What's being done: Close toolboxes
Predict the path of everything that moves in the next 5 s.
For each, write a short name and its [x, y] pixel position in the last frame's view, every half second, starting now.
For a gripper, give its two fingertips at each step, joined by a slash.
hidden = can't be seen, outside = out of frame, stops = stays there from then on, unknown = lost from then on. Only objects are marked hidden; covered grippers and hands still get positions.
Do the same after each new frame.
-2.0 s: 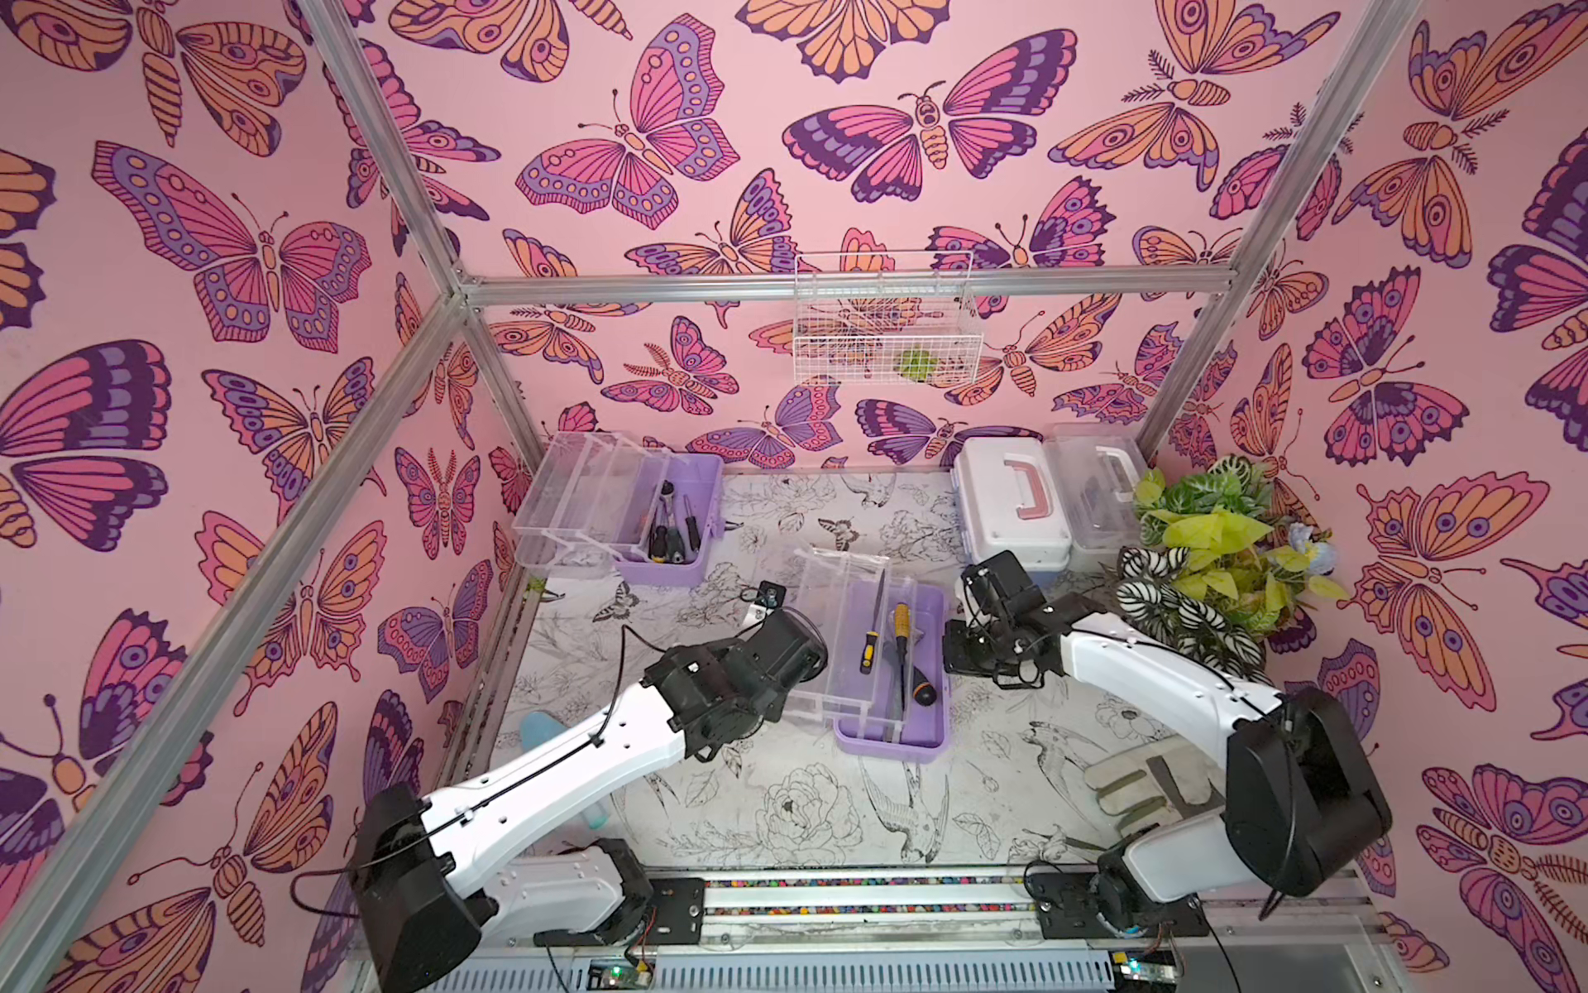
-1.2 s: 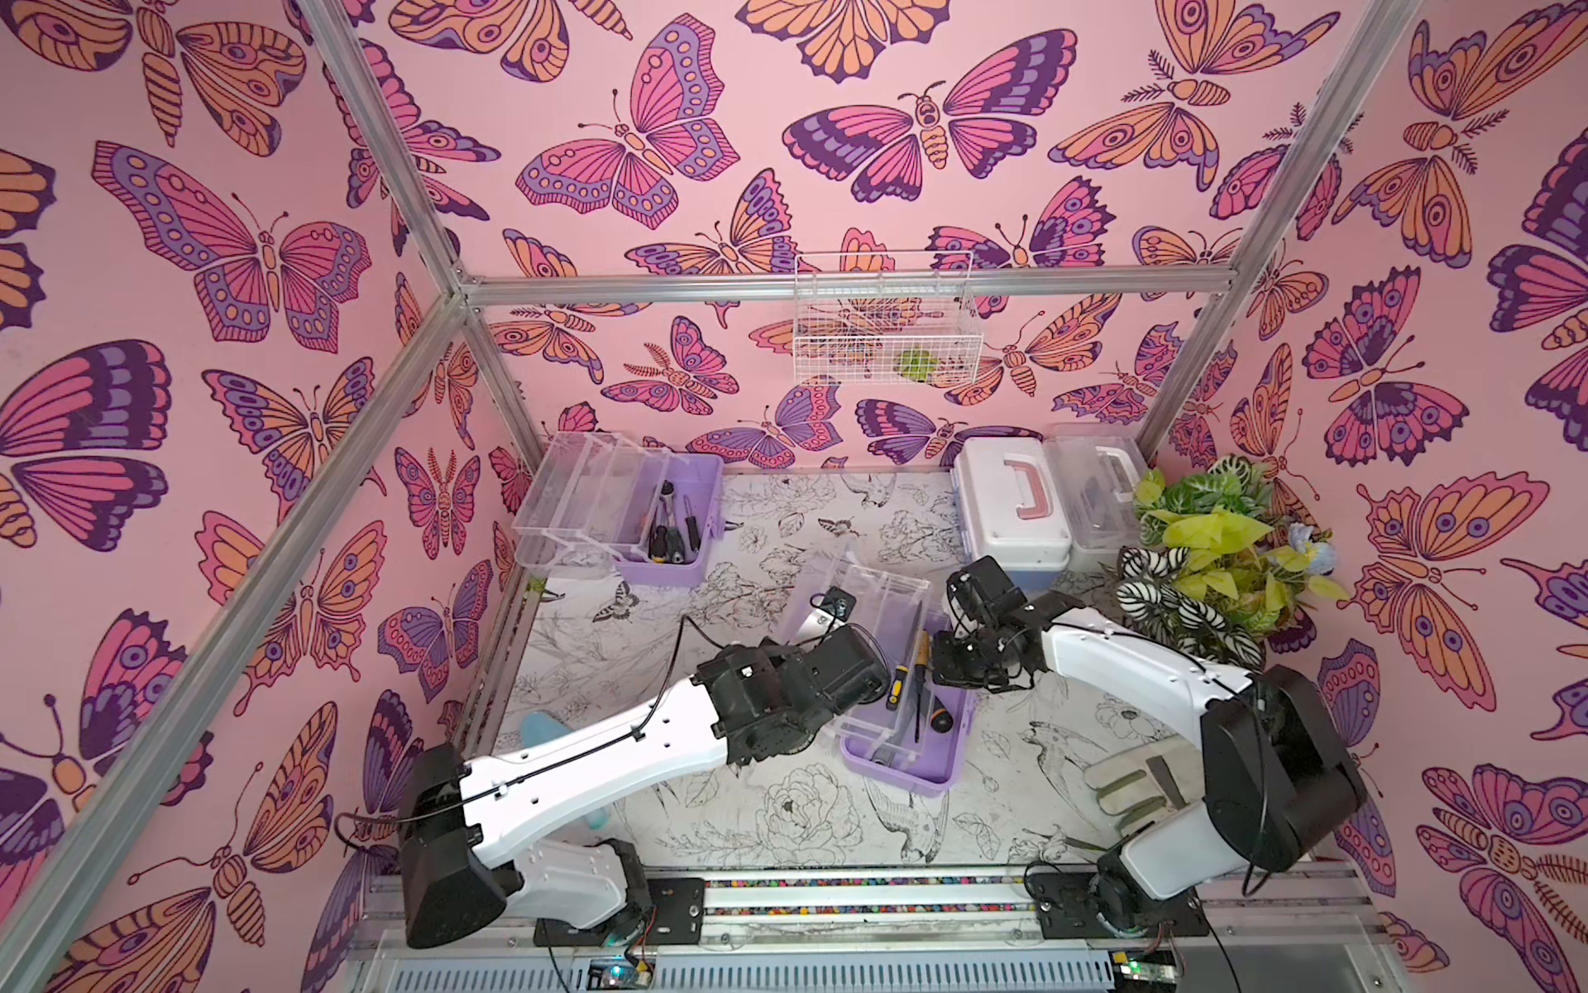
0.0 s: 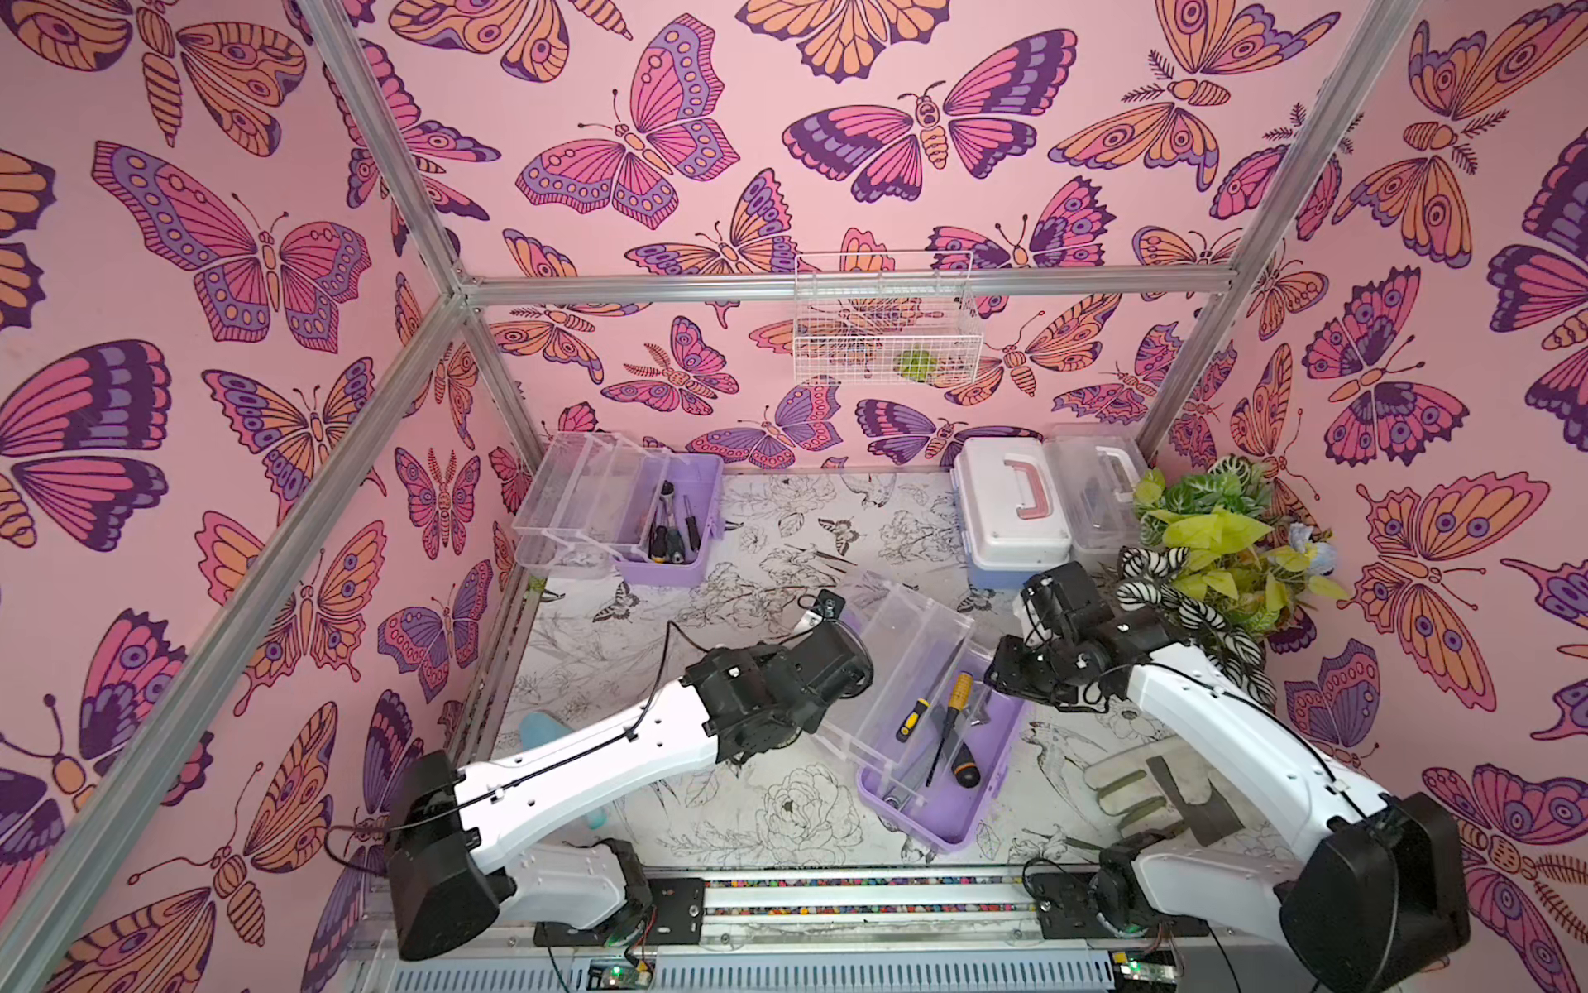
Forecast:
purple toolbox with clear lid: [925, 712] [875, 680] [847, 658] [845, 654] [846, 653] [846, 654] [849, 660] stops
robot's left gripper: [793, 663]/[796, 665] [713, 652]/[716, 653] [718, 651]/[721, 652] [770, 632]/[773, 634] [830, 648]/[860, 671] [794, 615]/[857, 647] [815, 639]/[834, 644] [797, 635]/[840, 644] [794, 649]/[857, 662] [802, 650]/[863, 660] [788, 638]/[833, 634]
robot's right gripper: [987, 680]/[1008, 685] [953, 685]/[970, 689] [906, 674]/[917, 676] [906, 676]/[913, 678] [901, 669]/[907, 671] [901, 669]/[907, 671] [902, 669]/[907, 671] [902, 669]/[908, 670] [910, 664]/[928, 667] [927, 659]/[948, 662] [922, 662]/[942, 666]

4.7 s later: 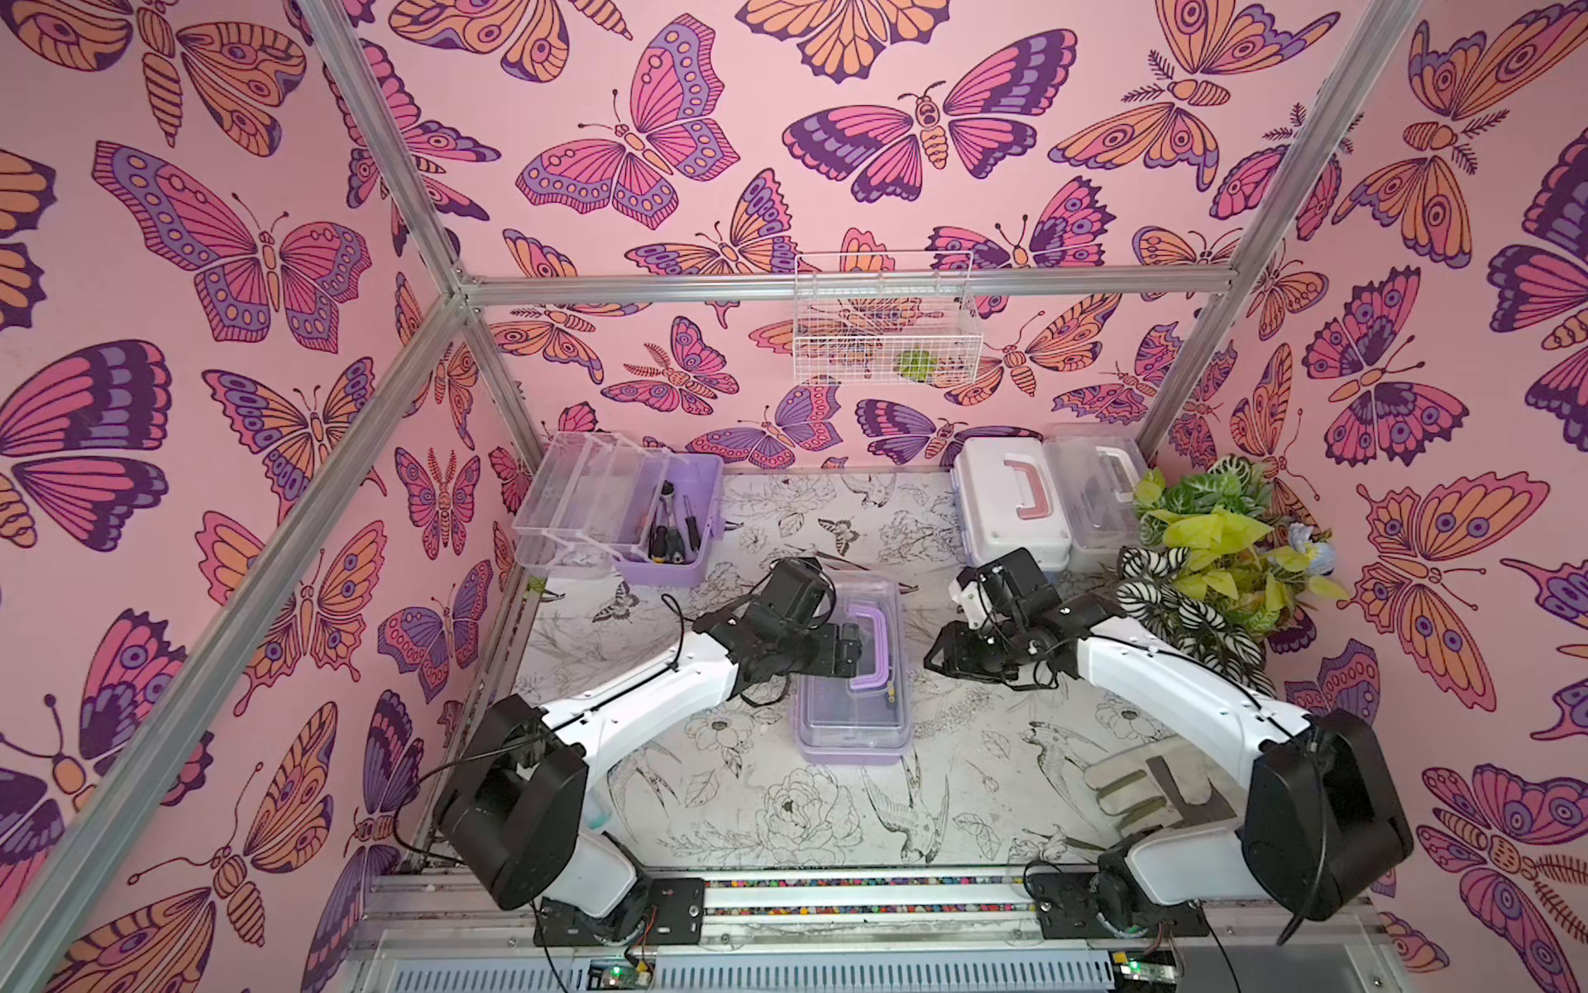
purple toolbox with clear lid: [851, 668] [846, 666] [847, 666] [851, 669] [848, 672] [824, 663] stops
robot's left gripper: [802, 645]/[859, 649] [775, 641]/[815, 634] [753, 650]/[808, 643] [794, 638]/[855, 647] [804, 641]/[862, 654] [780, 637]/[825, 636] [765, 635]/[806, 629] [765, 635]/[806, 629] [765, 635]/[806, 629] [765, 635]/[806, 629] [770, 641]/[815, 639]
robot's right gripper: [926, 663]/[947, 667] [918, 661]/[936, 665] [923, 666]/[940, 671] [932, 669]/[950, 673] [936, 669]/[955, 674] [934, 671]/[951, 675] [906, 683]/[919, 688] [889, 686]/[899, 690] [875, 673]/[884, 676] [890, 669]/[892, 669] [907, 677]/[908, 677]

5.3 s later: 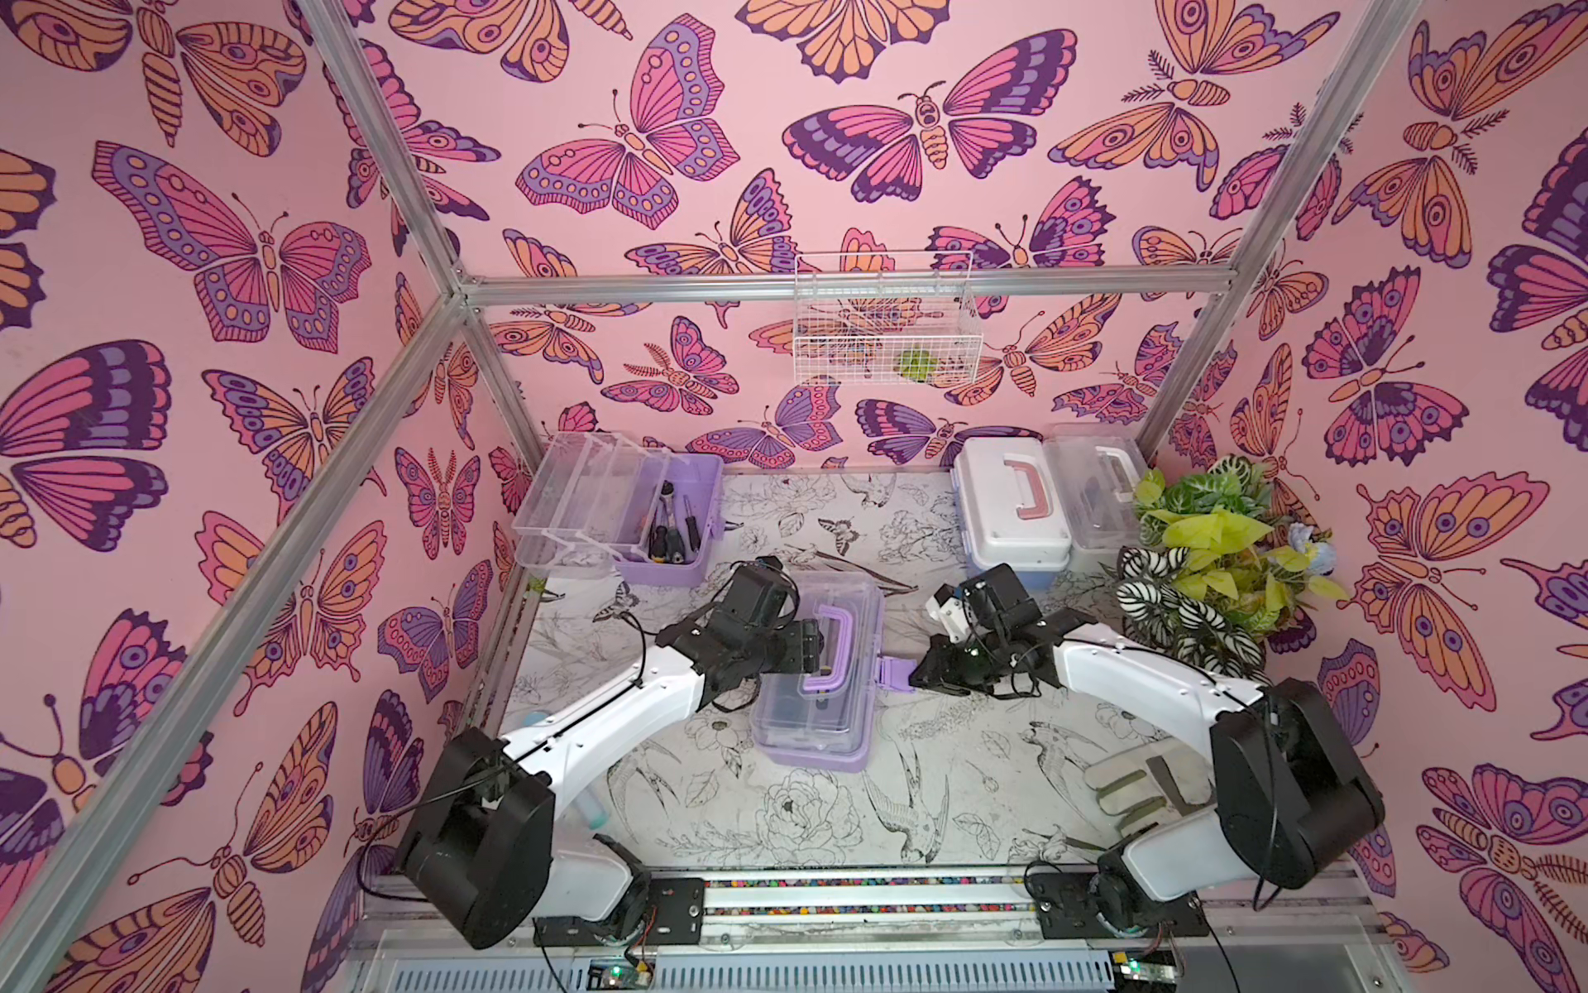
robot's left gripper: [773, 642]/[820, 642] [775, 640]/[821, 641] [778, 634]/[822, 635] [778, 630]/[822, 631] [778, 628]/[822, 628] [772, 638]/[823, 637] [771, 642]/[824, 642] [772, 644]/[825, 642] [772, 643]/[825, 642] [761, 643]/[808, 637] [753, 635]/[792, 624]
robot's right gripper: [910, 681]/[912, 682] [908, 685]/[909, 686] [904, 688]/[906, 688] [900, 685]/[901, 686] [894, 685]/[895, 686] [894, 694]/[898, 696] [880, 679]/[887, 683] [871, 671]/[879, 675] [872, 667]/[879, 670] [893, 675]/[900, 678] [878, 673]/[892, 681]

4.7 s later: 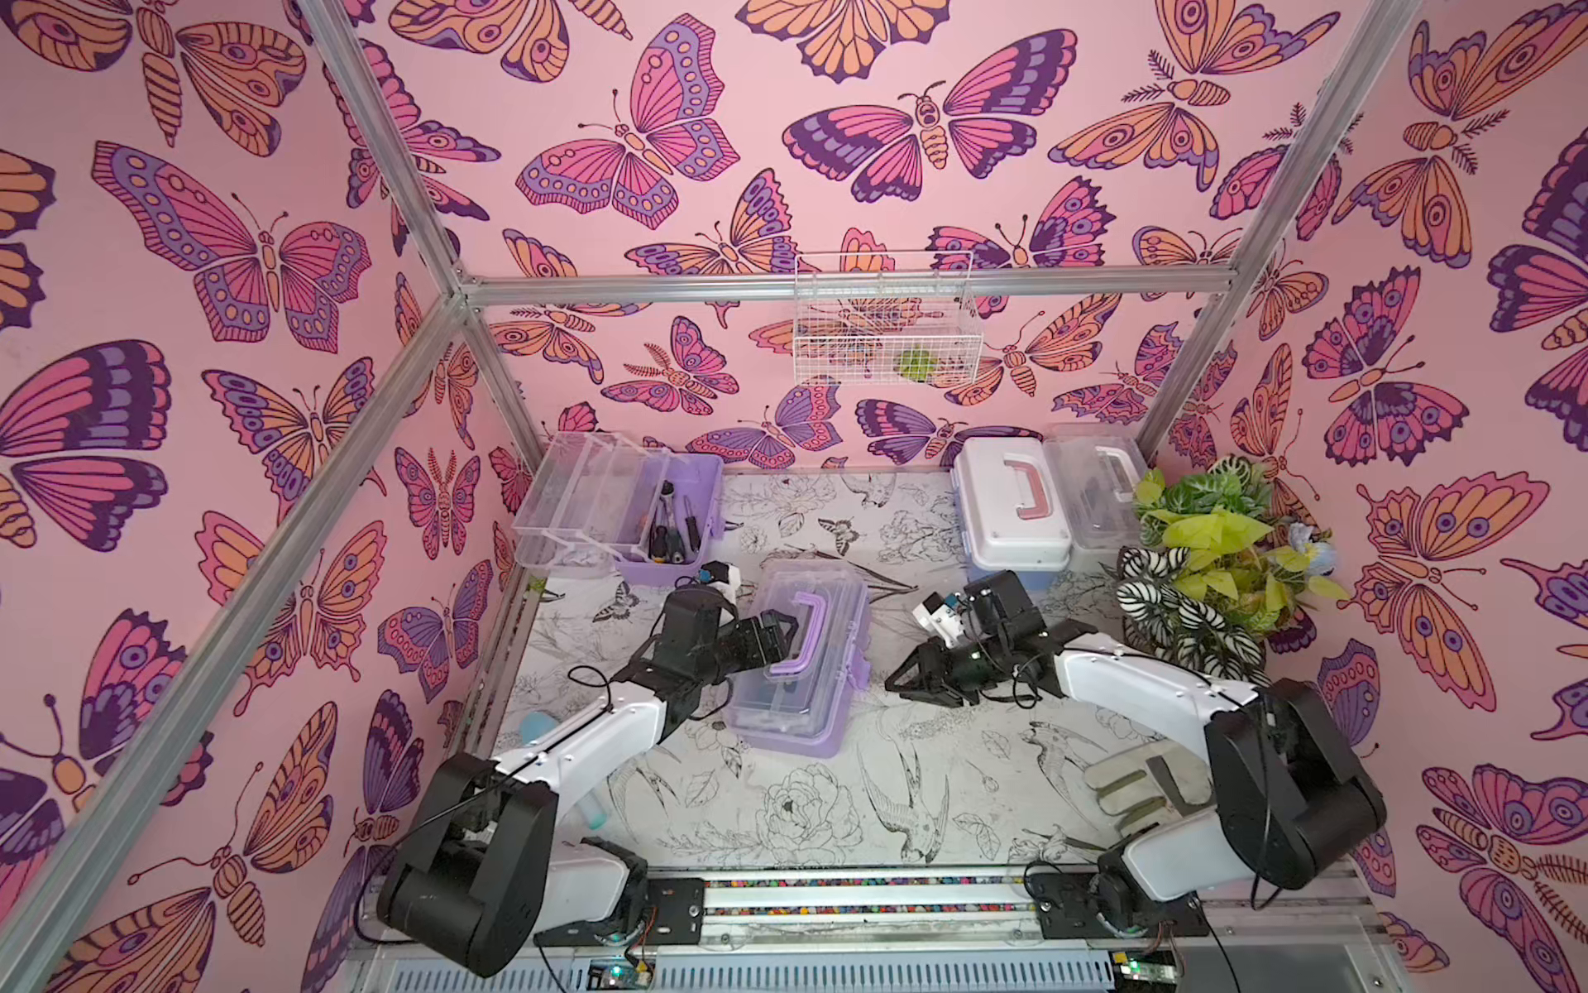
robot's right gripper: [887, 686]/[899, 692] [865, 676]/[879, 685] [848, 671]/[862, 681] [861, 658]/[875, 662] [864, 660]/[876, 662] [868, 666]/[876, 668] [866, 663]/[877, 665] [865, 671]/[875, 673] stops

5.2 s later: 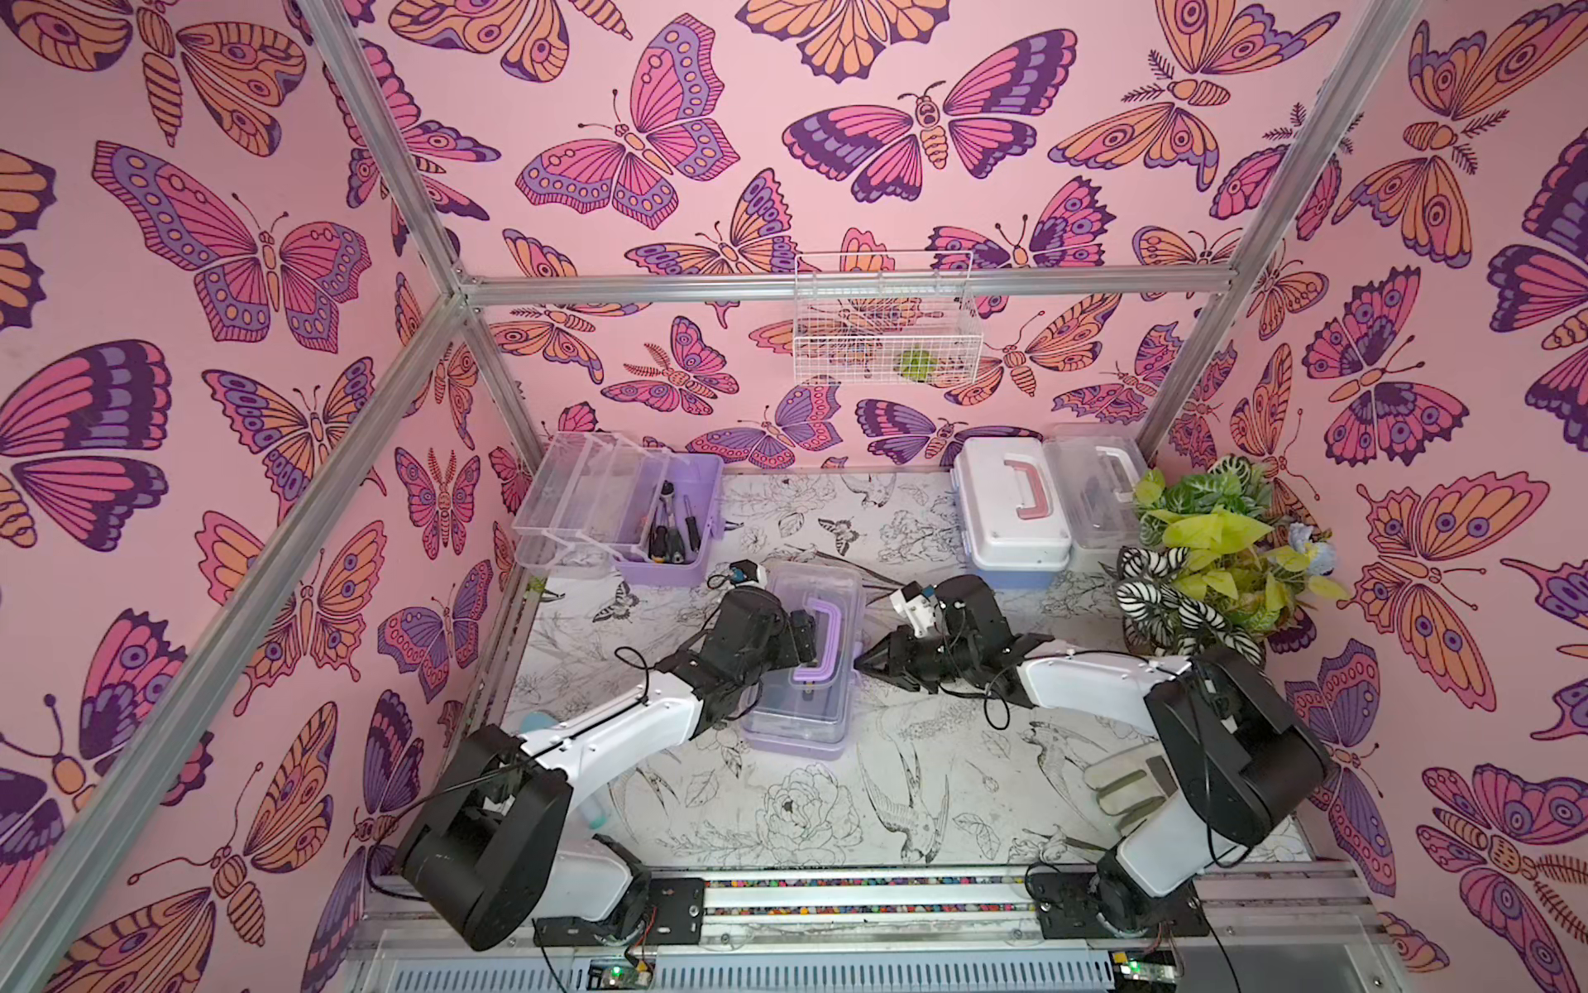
purple toolbox with clear lid: [804, 660] [801, 655] [811, 665] [813, 665] [832, 654] [845, 644] [848, 643] [868, 589] [893, 549] [913, 519] [914, 518]
robot's left gripper: [768, 635]/[816, 627] [761, 633]/[811, 622] [762, 625]/[822, 621] [721, 640]/[784, 638] [709, 644]/[772, 639] [707, 647]/[770, 643] [709, 649]/[772, 644] [708, 649]/[771, 644] [706, 650]/[770, 645] [704, 641]/[768, 636] [694, 557]/[753, 554]
robot's right gripper: [853, 666]/[859, 671] [849, 665]/[856, 669] [850, 647]/[882, 646] [832, 661]/[864, 655] [850, 620]/[868, 617] [876, 612]/[907, 605] [865, 617]/[889, 611] [881, 575]/[902, 571] [931, 503]/[952, 504] [934, 498]/[960, 497] [951, 524]/[986, 523]

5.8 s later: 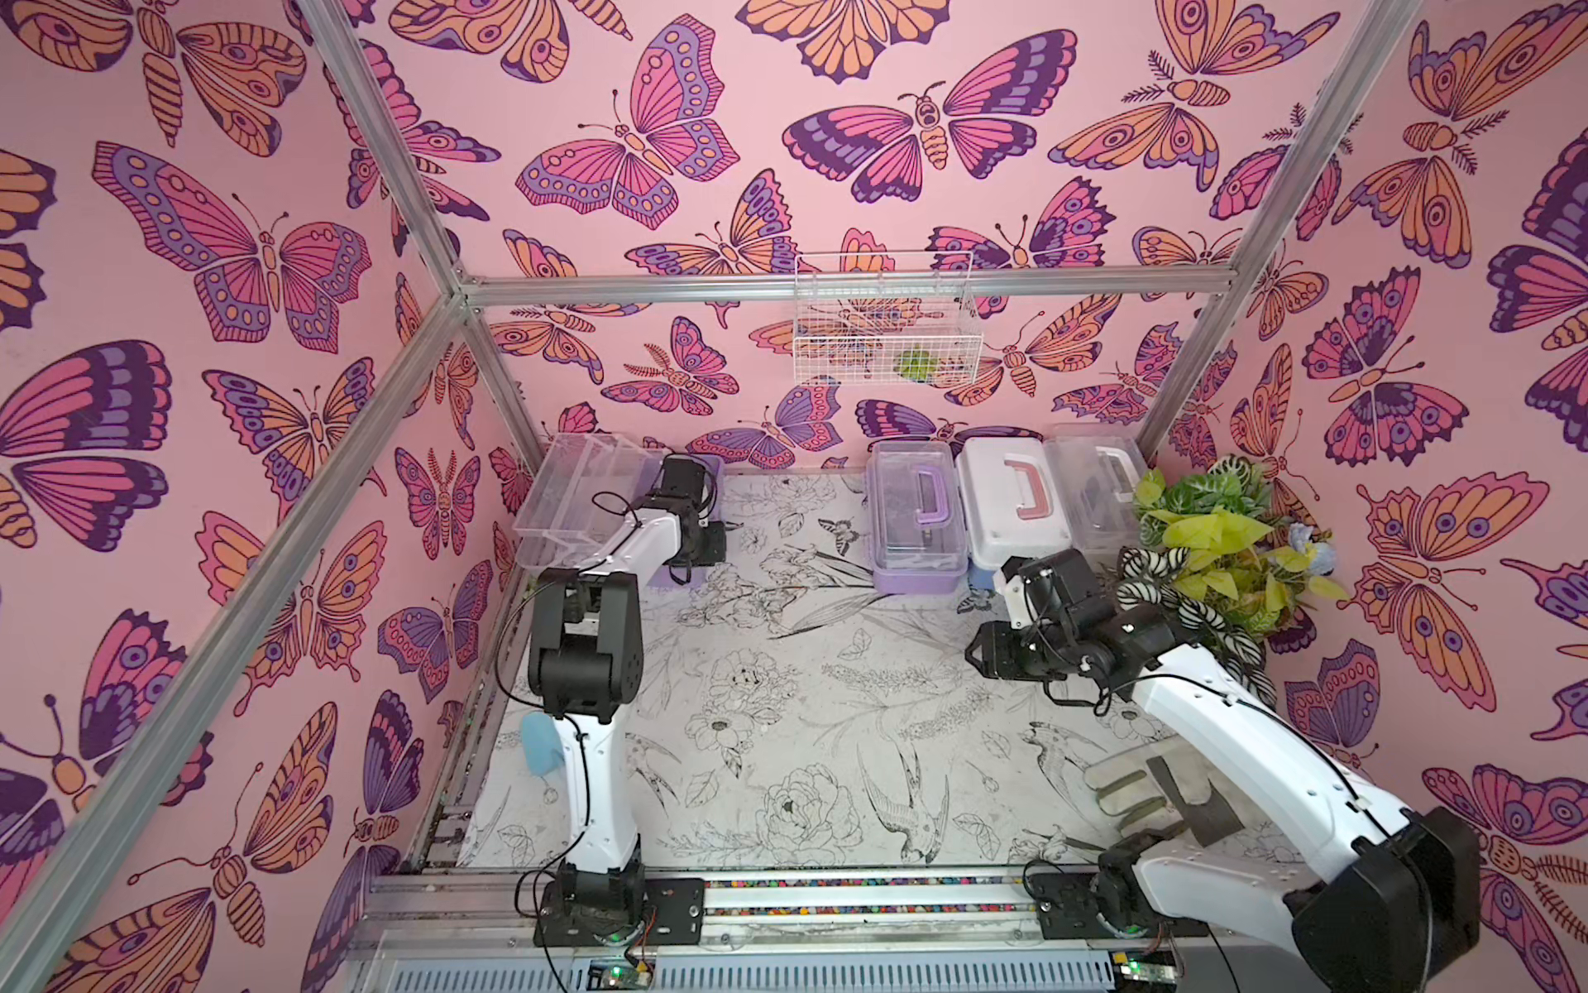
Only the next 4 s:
purple toolbox with clear lid: [623, 511] [665, 554] [710, 599] [744, 629] [774, 655] [774, 655] [794, 669] [845, 669] [856, 668]
robot's left gripper: [707, 554]/[716, 554] [725, 596]/[730, 596] [794, 675]/[799, 676] [868, 720]/[912, 728] [842, 667]/[902, 677] [707, 640]/[762, 632] [689, 646]/[744, 635] [697, 668]/[740, 657] [731, 714]/[753, 706]
robot's right gripper: [967, 655]/[995, 657] [964, 672]/[990, 676] [963, 677]/[987, 682] [962, 676]/[986, 682] [947, 674]/[971, 678] [868, 687]/[889, 686] [893, 684]/[898, 684] [959, 701]/[963, 701] [961, 700]/[965, 701]

